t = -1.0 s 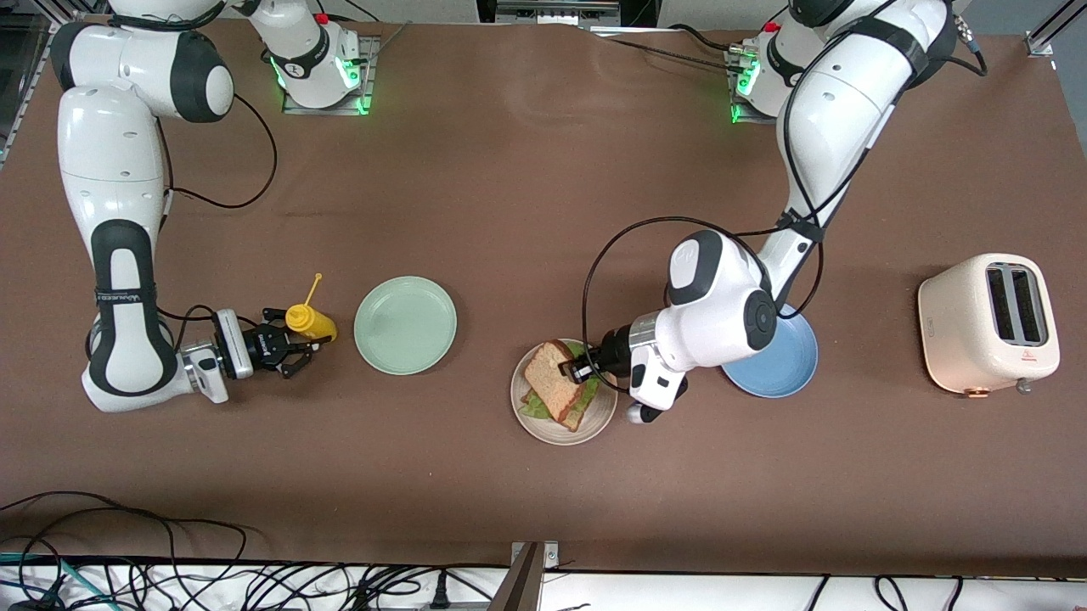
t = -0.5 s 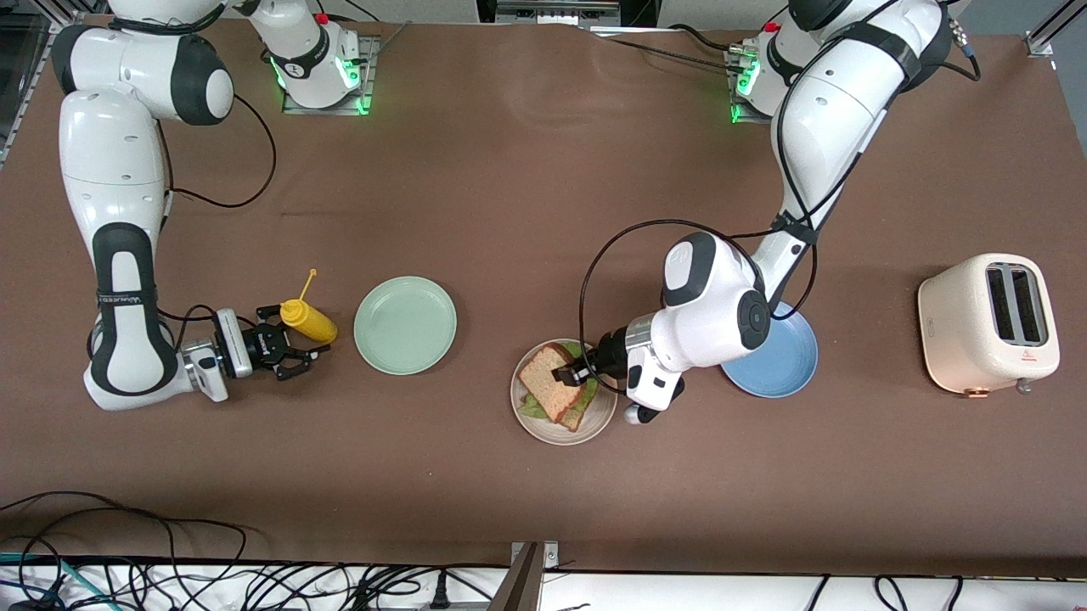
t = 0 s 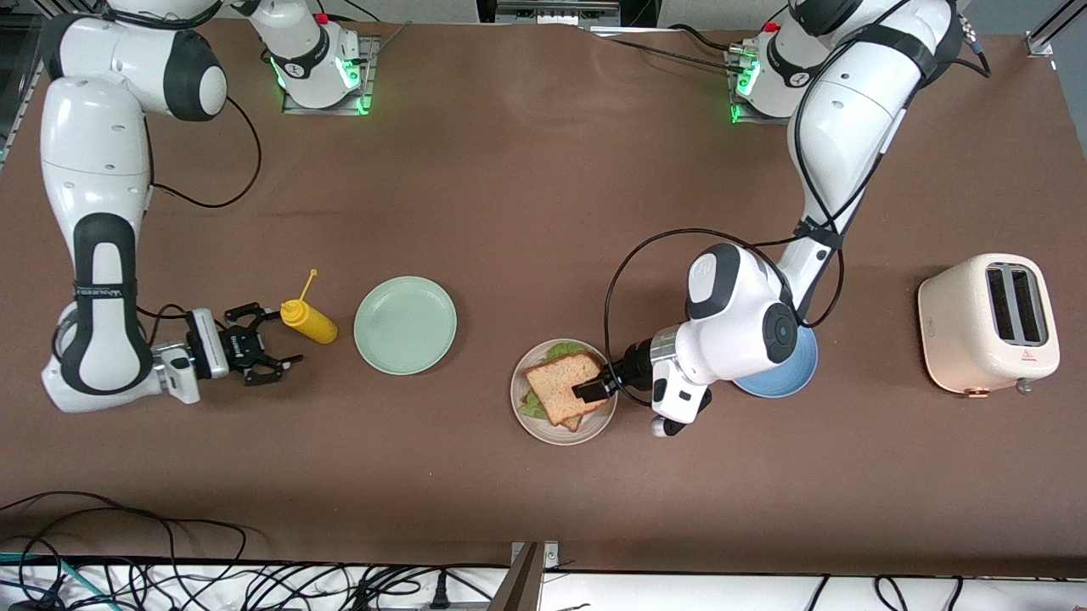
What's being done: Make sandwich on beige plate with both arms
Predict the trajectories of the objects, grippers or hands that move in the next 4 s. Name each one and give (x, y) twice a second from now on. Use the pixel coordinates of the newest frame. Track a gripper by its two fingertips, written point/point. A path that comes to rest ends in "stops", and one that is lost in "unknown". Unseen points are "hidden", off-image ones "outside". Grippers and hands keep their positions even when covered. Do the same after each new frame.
robot's left gripper: (574, 388)/(603, 369) (579, 363)/(616, 344) (661, 354)/(706, 337) (782, 355)/(834, 339) (911, 335)/(973, 317) (963, 318)/(1027, 297) (960, 318)/(1024, 297) (968, 318)/(1032, 296) (979, 315)/(1044, 296)
robot's right gripper: (300, 354)/(286, 313) (218, 370)/(211, 323) (155, 327)/(177, 274) (161, 267)/(212, 232) (169, 257)/(225, 231) (156, 246)/(216, 224) (119, 237)/(187, 224) (113, 244)/(181, 232) (93, 248)/(161, 239)

